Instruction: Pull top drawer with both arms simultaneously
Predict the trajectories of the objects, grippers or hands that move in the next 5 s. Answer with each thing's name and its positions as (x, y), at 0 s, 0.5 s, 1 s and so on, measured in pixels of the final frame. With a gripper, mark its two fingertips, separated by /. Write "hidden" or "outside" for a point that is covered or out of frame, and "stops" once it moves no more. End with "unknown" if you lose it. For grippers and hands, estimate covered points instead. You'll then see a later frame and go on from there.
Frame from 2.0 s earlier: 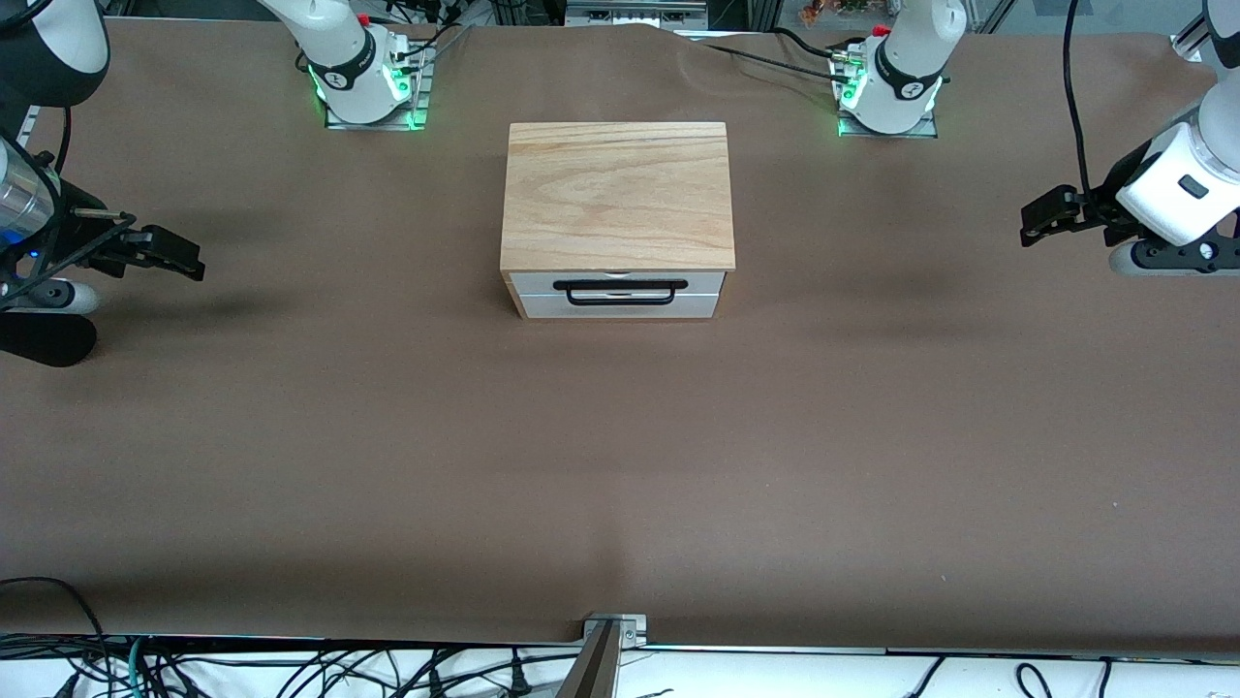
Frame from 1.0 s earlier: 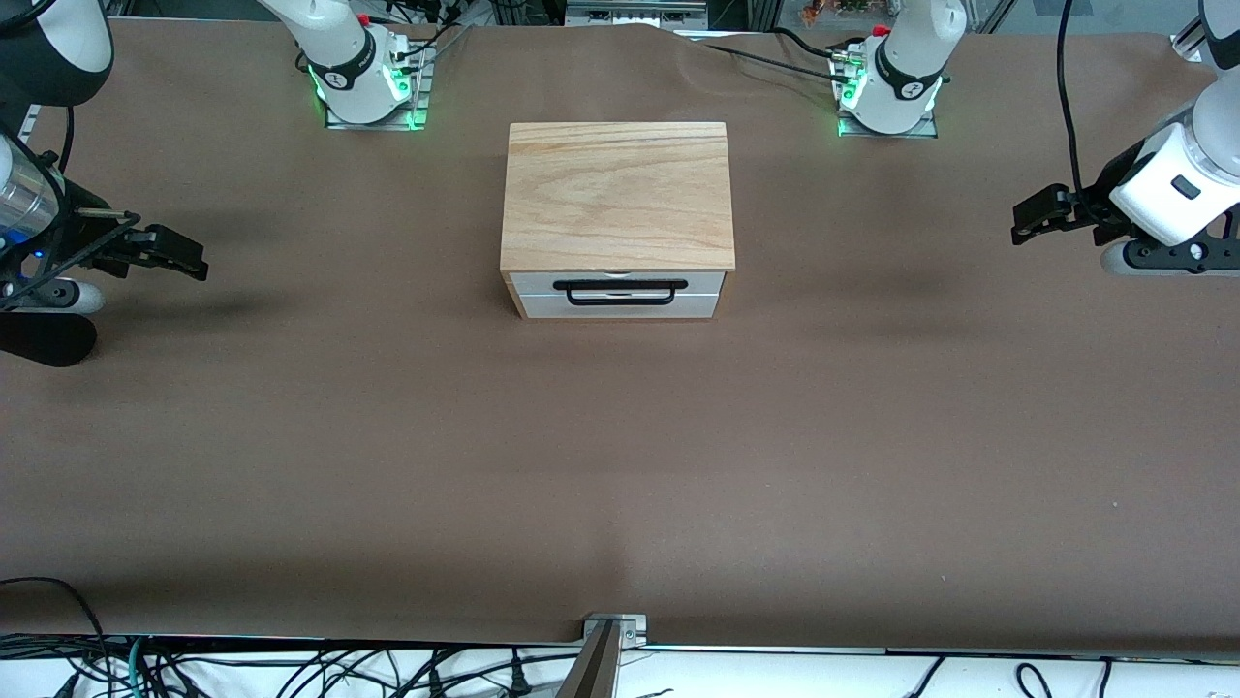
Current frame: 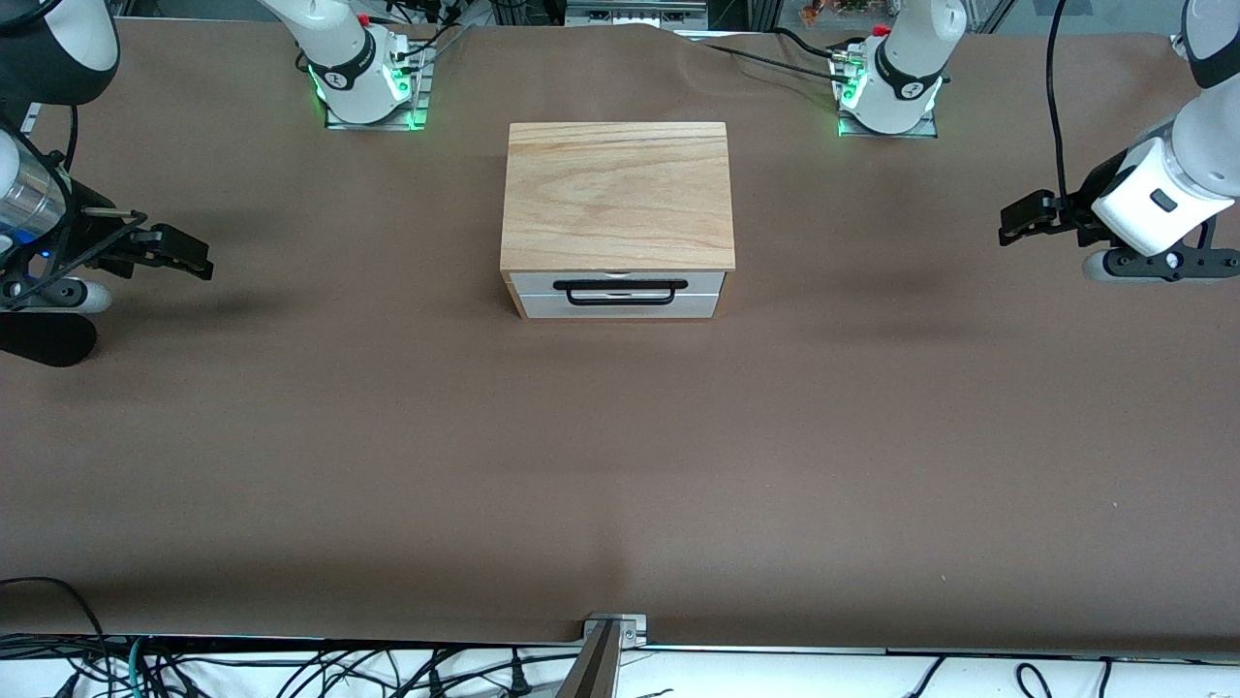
robot's left gripper: (1004, 237)/(1076, 238) (973, 252)/(1038, 255) (892, 287)/(943, 288) (809, 298)/(849, 299) (758, 308)/(778, 327) (691, 303)/(699, 326) (664, 287)/(668, 310) (665, 285)/(667, 307) stops
robot's right gripper: (134, 271)/(205, 273) (137, 271)/(208, 273) (261, 288)/(318, 281) (402, 313)/(437, 296) (509, 336)/(521, 315) (564, 317)/(569, 298) (571, 306)/(575, 294) (578, 299)/(580, 289) stops

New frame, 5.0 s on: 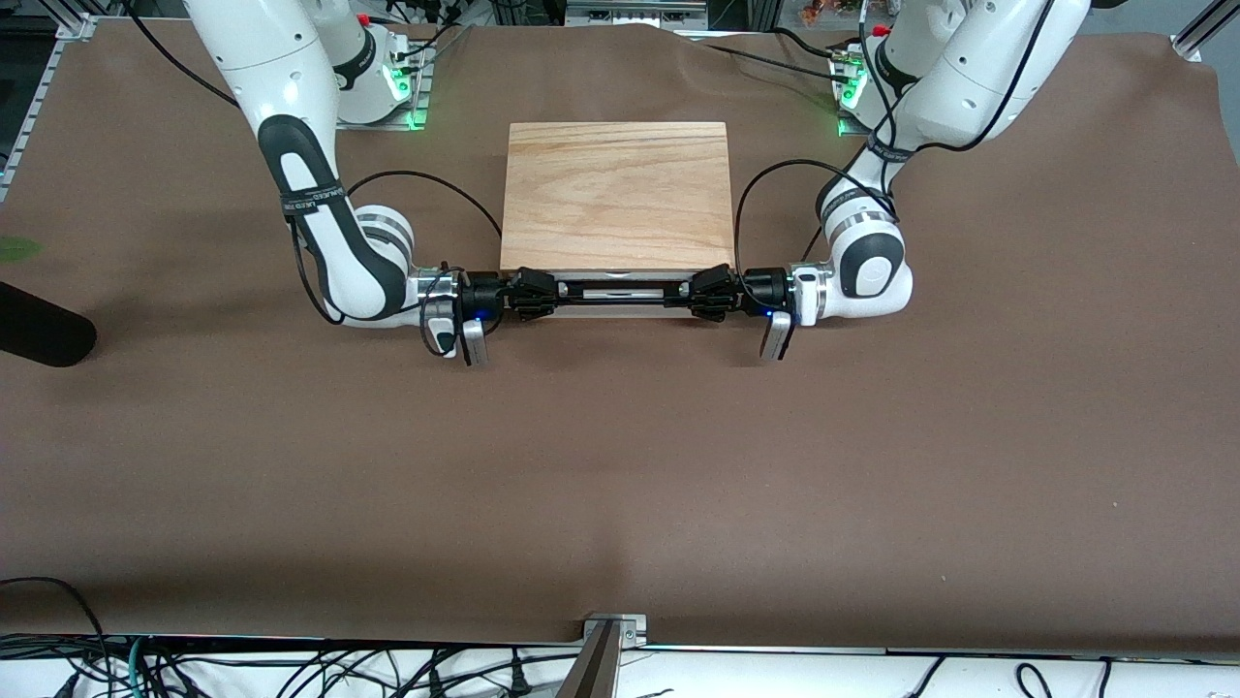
white-fronted wooden drawer with black handle: (618, 217) (618, 217) (618, 220) (618, 226) (618, 238) (618, 254) (618, 269) (618, 281) (618, 294) stops
robot's left gripper: (663, 294)/(663, 300) (663, 294)/(663, 300) (664, 296)/(664, 301) (665, 301)/(665, 307) (666, 319)/(666, 325) (667, 338)/(666, 343) (666, 353)/(665, 359) (666, 369)/(664, 374) (667, 384)/(665, 388) (668, 389)/(667, 393) (677, 389)/(674, 402)
robot's right gripper: (582, 296)/(582, 291) (582, 296)/(582, 291) (583, 299)/(583, 294) (584, 304)/(584, 300) (583, 322)/(584, 317) (583, 340)/(584, 336) (581, 355)/(582, 350) (579, 369)/(580, 364) (580, 384)/(581, 380) stops

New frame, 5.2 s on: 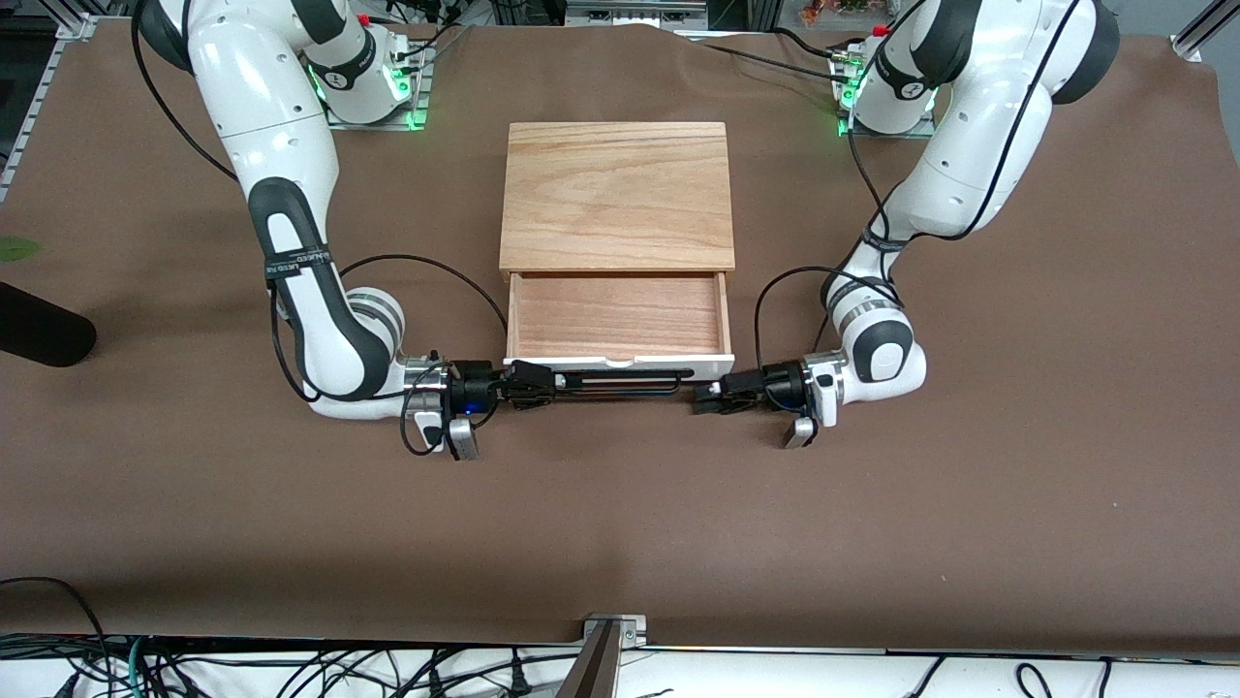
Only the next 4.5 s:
robot's left gripper: (692, 393)/(691, 406) (710, 388)/(712, 400) (737, 392)/(740, 398) (740, 386)/(741, 387) (742, 371)/(745, 376) (751, 353)/(756, 363) (744, 354)/(747, 359) (737, 359)/(737, 360) (738, 354)/(737, 359) (772, 340)/(757, 362)
robot's right gripper: (580, 388)/(581, 384) (580, 387)/(581, 383) (580, 387)/(581, 383) (544, 428)/(542, 415) (527, 434)/(520, 409) (521, 433)/(515, 407) (519, 430)/(513, 403) (517, 429)/(513, 401) stops

